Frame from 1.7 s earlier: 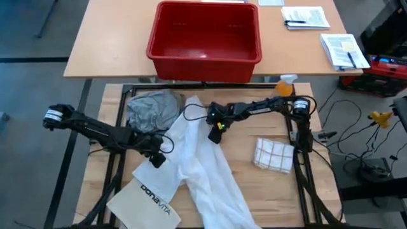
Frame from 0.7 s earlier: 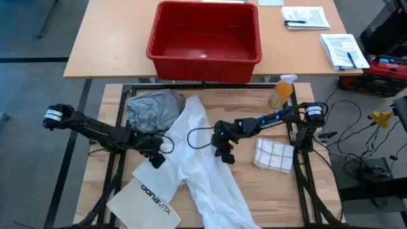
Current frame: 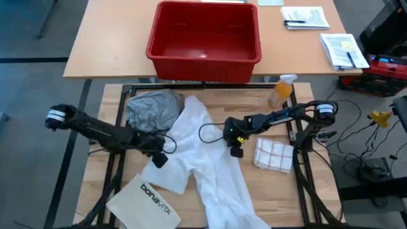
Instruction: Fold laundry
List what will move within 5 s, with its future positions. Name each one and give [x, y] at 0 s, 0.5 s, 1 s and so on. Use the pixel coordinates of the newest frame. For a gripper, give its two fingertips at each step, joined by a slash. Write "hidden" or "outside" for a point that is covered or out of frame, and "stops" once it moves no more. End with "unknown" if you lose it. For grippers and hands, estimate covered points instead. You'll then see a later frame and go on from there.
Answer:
white shirt: [203, 166] [206, 166] [208, 166] [210, 165] [210, 165] [212, 165] [214, 164] [214, 165] [214, 166] [213, 166] [210, 167]
left gripper: [156, 156]/[154, 154] [169, 166]/[168, 159] [183, 176]/[182, 165] [196, 185]/[196, 170] [189, 190]/[191, 175] [197, 188]/[198, 174] [205, 184]/[206, 170] [203, 185]/[204, 171] [195, 183]/[195, 170] [179, 180]/[179, 168] [167, 177]/[167, 169]
right gripper: [230, 149]/[230, 146] [226, 161]/[227, 154] [223, 174]/[224, 163] [219, 186]/[221, 172] [217, 185]/[218, 181] [227, 169]/[227, 166] [234, 159]/[235, 156] [227, 175]/[228, 169] [217, 189]/[218, 180] [207, 197]/[209, 186] [205, 201]/[208, 190]

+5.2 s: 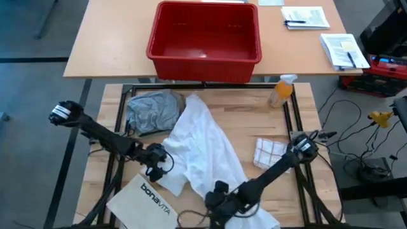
right gripper: [207, 204]/[210, 193] [228, 210]/[230, 196] [235, 212]/[241, 204] [231, 219]/[236, 208] [234, 218]/[237, 212] [243, 216]/[245, 213] [250, 204]/[252, 202] [252, 208]/[254, 205] outside outside outside

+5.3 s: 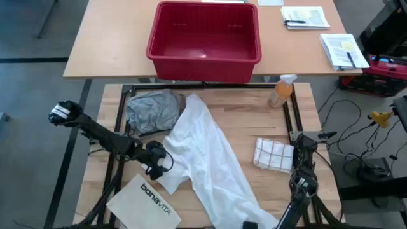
left gripper: [167, 171]/[166, 169] [167, 171]/[166, 169] [167, 171]/[166, 169] [172, 166]/[170, 158] [180, 157]/[176, 145] [196, 132]/[191, 121] [200, 123]/[194, 113] [200, 118]/[194, 110] [199, 116]/[194, 108] [193, 128]/[187, 120] [182, 153]/[179, 148]
right gripper: outside outside outside outside [220, 170]/[225, 155] [219, 118]/[227, 106] [218, 115]/[224, 101] [216, 124]/[219, 107] [216, 130]/[216, 112] [221, 125]/[220, 113] [226, 121]/[225, 116]

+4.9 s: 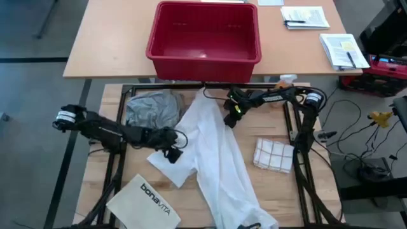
white shirt: [211, 163] [211, 162] [212, 162] [213, 161] [214, 160] [215, 161] [216, 161] [218, 162] [217, 162] [217, 162] [219, 164]
right gripper: [225, 120]/[225, 116] [229, 123]/[228, 117] [231, 127]/[230, 120] [238, 129]/[237, 126] [243, 136]/[243, 124] [246, 143]/[248, 129] [252, 148]/[253, 138] [259, 153]/[259, 147] [254, 160]/[254, 155] [249, 168]/[249, 163] [265, 177]/[263, 172]

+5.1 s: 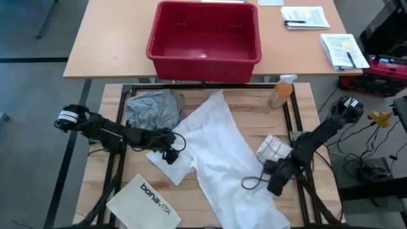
left gripper: [178, 154]/[176, 151] [185, 150]/[181, 143] [193, 147]/[187, 136] [204, 154]/[198, 140] [216, 163]/[212, 148] [226, 172]/[222, 155] [225, 177]/[222, 159] [227, 188]/[223, 174] stops
right gripper: [268, 179]/[266, 174] [267, 187]/[268, 177] [267, 194]/[270, 181] [267, 197]/[272, 182] [269, 198]/[274, 182] [270, 200]/[276, 183] [272, 206]/[278, 190] [274, 214]/[274, 206] [277, 214]/[277, 208] [280, 216]/[280, 213] [285, 228]/[286, 225]

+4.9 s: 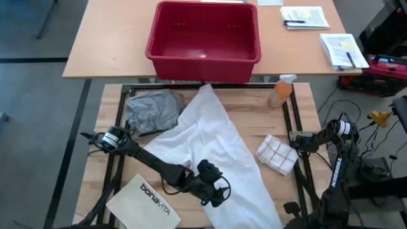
left gripper: [227, 188]/[223, 174] [228, 189]/[224, 175] [225, 193]/[219, 179] [222, 206]/[219, 190] [220, 210]/[218, 194] [220, 209]/[218, 193] [220, 209]/[218, 193] [220, 209]/[218, 193] [220, 209]/[218, 193] [222, 204]/[220, 189] [228, 193]/[225, 177]
right gripper: [284, 228]/[286, 225] [287, 228]/[288, 226] [273, 226]/[272, 217] [260, 228]/[260, 223] [253, 228]/[254, 225] [254, 228]/[255, 225] [259, 228]/[260, 226] outside outside outside outside

